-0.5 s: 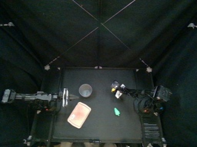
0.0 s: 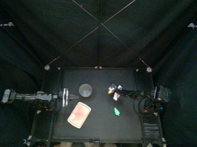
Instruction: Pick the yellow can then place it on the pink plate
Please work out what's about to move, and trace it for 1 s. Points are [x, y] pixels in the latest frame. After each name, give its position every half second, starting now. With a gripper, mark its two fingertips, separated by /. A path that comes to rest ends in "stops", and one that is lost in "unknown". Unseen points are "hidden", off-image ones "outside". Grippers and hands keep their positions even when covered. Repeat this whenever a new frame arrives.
yellow can: [110, 92] [98, 103] [86, 110]
right gripper: [109, 94]/[111, 90] [97, 106]/[98, 102] [86, 112]/[86, 108]

